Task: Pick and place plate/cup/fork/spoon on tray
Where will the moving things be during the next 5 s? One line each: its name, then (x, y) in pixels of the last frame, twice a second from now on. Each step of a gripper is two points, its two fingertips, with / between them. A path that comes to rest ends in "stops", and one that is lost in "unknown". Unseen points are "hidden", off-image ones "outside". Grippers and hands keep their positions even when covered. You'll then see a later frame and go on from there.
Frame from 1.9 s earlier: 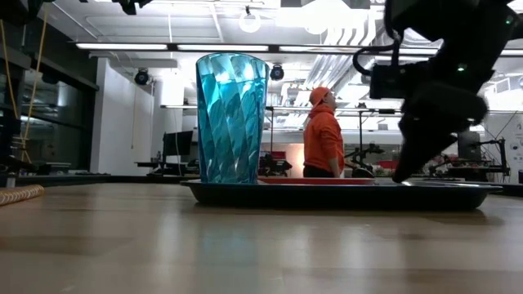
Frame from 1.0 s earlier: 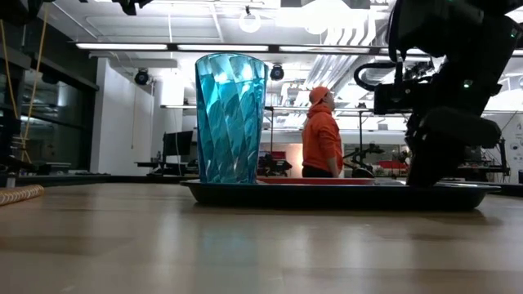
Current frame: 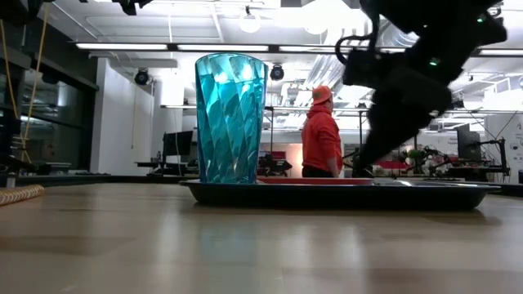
robot's left gripper: outside outside (185, 6)/outside (164, 13)/outside (152, 36)/(147, 24) (141, 23)/(141, 23) (137, 51)/(137, 51) stops
robot's right gripper: (358, 173)/(358, 173) (325, 139)/(325, 139) (331, 60)/(331, 60) (332, 64)/(332, 64) (336, 69)/(336, 69) (336, 68)/(336, 68) (336, 68)/(336, 68) (365, 63)/(365, 63) (390, 49)/(390, 49) (401, 49)/(401, 49) (404, 74)/(404, 74)

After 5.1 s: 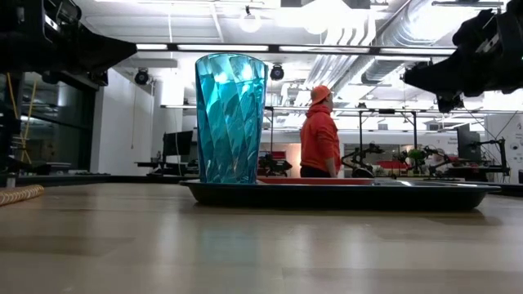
robot's left gripper: (138, 50)/(137, 50) (137, 50)/(137, 50) (137, 50)/(137, 50) (137, 50)/(137, 50) (138, 50)/(137, 50) (137, 50)/(137, 50) (131, 40)/(131, 40) (129, 38)/(129, 38) (126, 60)/(126, 60) stops

